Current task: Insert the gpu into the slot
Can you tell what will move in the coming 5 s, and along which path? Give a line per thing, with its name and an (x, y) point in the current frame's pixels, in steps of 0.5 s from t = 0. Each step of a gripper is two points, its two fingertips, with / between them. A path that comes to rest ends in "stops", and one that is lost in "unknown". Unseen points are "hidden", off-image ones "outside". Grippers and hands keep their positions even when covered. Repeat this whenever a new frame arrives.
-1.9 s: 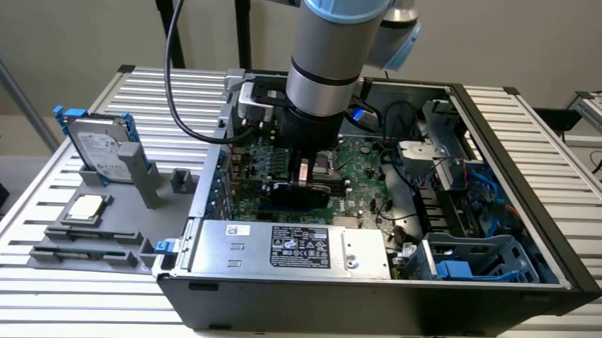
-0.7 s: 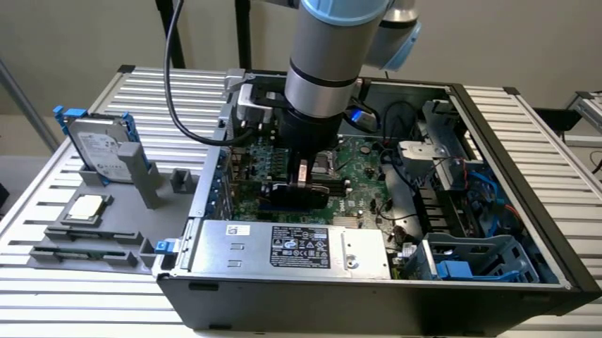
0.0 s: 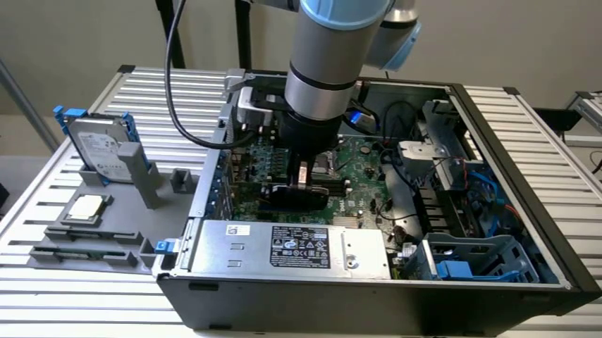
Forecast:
gripper: (291, 187)/(291, 195) (291, 189)/(291, 197) (290, 189)/(290, 198) (290, 186)/(290, 198) (291, 179)/(291, 191) (291, 173)/(291, 185) (289, 176)/(289, 180) (287, 178)/(287, 178) (282, 178)/(282, 178) (272, 177)/(272, 178) (266, 178)/(266, 178)

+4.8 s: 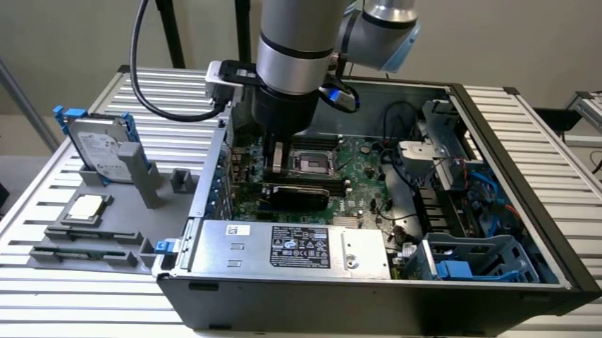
gripper: (269, 178)/(269, 178) (261, 177)/(261, 178) (252, 176)/(252, 177) (245, 175)/(245, 175) (243, 173)/(243, 174) (241, 173)/(241, 174) (239, 174)/(239, 174) stops

